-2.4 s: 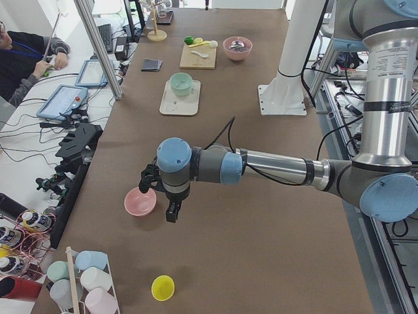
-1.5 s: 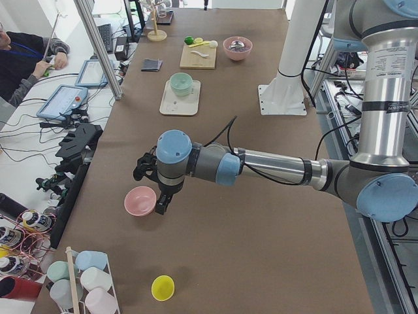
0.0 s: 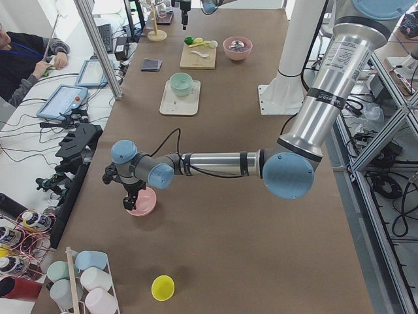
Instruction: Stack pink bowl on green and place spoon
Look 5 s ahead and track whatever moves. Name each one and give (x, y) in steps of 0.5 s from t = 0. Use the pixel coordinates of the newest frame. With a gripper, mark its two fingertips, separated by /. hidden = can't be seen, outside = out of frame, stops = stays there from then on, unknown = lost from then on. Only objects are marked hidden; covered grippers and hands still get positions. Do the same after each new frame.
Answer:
small pink bowl: (140, 201) (141, 201) (143, 201) (144, 201) (141, 168) (142, 134) (155, 110) (169, 86) (175, 79) (179, 80) (180, 80)
robot's left gripper: (134, 208)/(144, 190) (134, 223)/(143, 206) (139, 223)/(143, 212) (141, 216)/(142, 214) (134, 190)/(135, 190) (146, 141)/(146, 140) (170, 102)/(170, 101) (176, 87)/(176, 87) (181, 84)/(181, 83) (182, 86)/(182, 85) (183, 88)/(183, 87)

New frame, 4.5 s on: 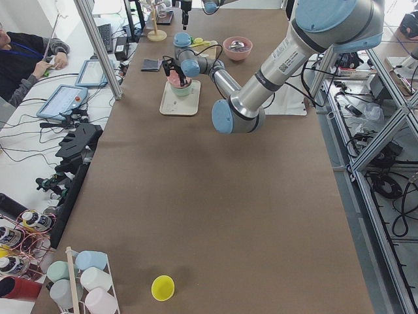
robot's left gripper: (182, 86)/(182, 85) (183, 88)/(183, 87) (183, 88)/(183, 88) (183, 88)/(183, 88) (183, 91)/(181, 83) (174, 104)/(173, 91) (153, 141)/(158, 125) (147, 172)/(154, 153) (148, 176)/(156, 157) stops
robot's right gripper: (183, 28)/(182, 23) (183, 28)/(182, 23) (183, 28)/(182, 23) (184, 29)/(182, 23) (184, 29)/(182, 23) (185, 29)/(184, 24) (187, 32)/(188, 27) (191, 43)/(195, 38) (194, 52)/(198, 46) (196, 54)/(198, 50) (197, 53)/(198, 52)

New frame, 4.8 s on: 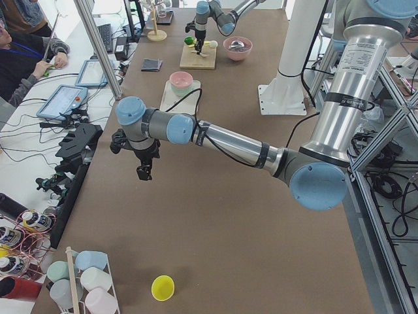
white spoon: (201, 54) (197, 55) (193, 56) (189, 57) (185, 64) (182, 70) (179, 76) (178, 79) stops
robot's left gripper: (150, 178)/(157, 159) (150, 178)/(157, 159) (150, 179)/(158, 159) (151, 179)/(158, 160) (155, 185)/(162, 165) (159, 190)/(165, 170) (160, 191)/(165, 171) (160, 191)/(166, 171) (160, 192)/(166, 172) (165, 204)/(169, 183) (180, 218)/(185, 195)
robot's right gripper: (197, 53)/(198, 51) (197, 53)/(198, 52) (192, 53)/(193, 53) (185, 57)/(185, 56) (177, 65)/(177, 65) (173, 72)/(174, 72) (175, 75)/(176, 74) (174, 75)/(176, 74) (171, 76)/(176, 70) (165, 62)/(171, 54) (164, 39)/(169, 32)

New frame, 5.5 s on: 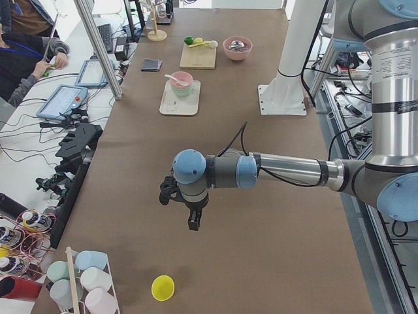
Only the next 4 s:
robot's right gripper: (169, 17)/(171, 10) (189, 8)/(190, 2) (208, 7)/(209, 1) (211, 6)/(212, 0) stops

